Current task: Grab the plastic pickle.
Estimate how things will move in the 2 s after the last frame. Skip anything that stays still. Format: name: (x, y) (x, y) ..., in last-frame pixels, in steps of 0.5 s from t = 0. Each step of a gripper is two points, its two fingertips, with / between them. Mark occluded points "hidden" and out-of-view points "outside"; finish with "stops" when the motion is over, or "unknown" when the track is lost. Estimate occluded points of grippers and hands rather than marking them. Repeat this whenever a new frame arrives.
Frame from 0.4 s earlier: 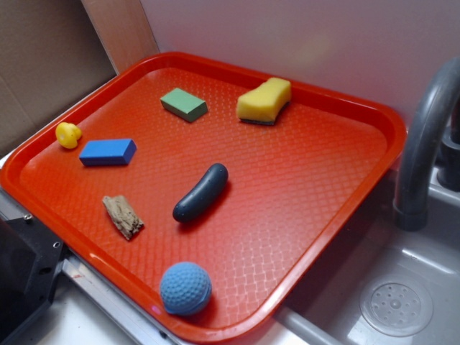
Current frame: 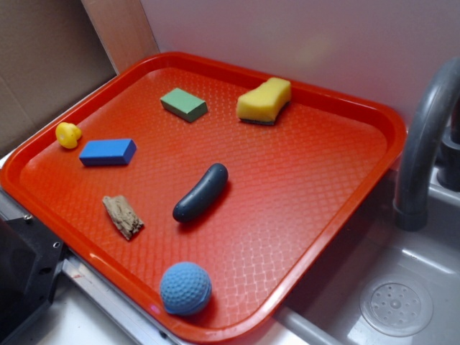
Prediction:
dark green plastic pickle: (202, 193) (202, 193) (203, 197) (162, 166) (93, 107)
robot's right gripper: outside (102, 116)/(138, 142) (188, 177)/(224, 203) (198, 197)/(221, 215) (116, 101)/(134, 110)

